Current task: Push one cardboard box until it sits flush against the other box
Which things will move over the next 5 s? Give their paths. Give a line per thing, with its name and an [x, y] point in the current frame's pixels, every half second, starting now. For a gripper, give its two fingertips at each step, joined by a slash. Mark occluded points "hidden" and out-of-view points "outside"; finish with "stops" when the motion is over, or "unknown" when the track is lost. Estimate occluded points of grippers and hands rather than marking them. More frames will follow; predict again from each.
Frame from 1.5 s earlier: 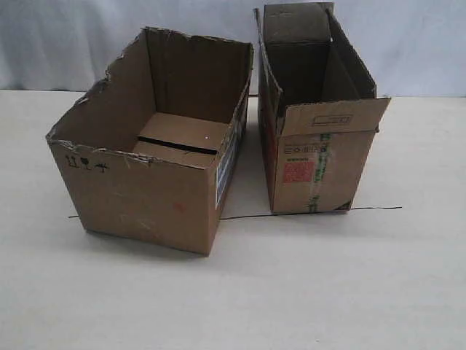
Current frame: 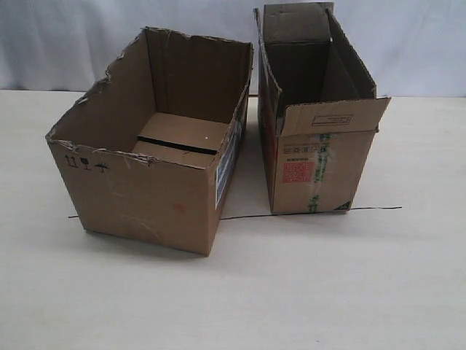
wide open cardboard box with torn edges: [159, 142] [159, 142] [163, 138] [169, 132] [174, 126] [178, 120] [178, 120] [178, 120] [182, 121] [193, 121] [203, 122]
robot's left gripper: outside [19, 221]/[19, 221] [116, 214]/[116, 214] [162, 172]/[162, 172] [176, 154]/[176, 154] [178, 145]/[178, 145] outside [67, 111]/[67, 111] [111, 116]/[111, 116] [129, 93]/[129, 93] [141, 91]/[141, 91]

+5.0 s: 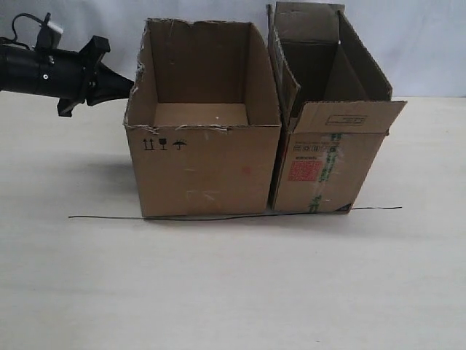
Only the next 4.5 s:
robot's left gripper: [141, 91]/[141, 91] [99, 82]/[99, 82] outside outside outside outside outside outside outside outside

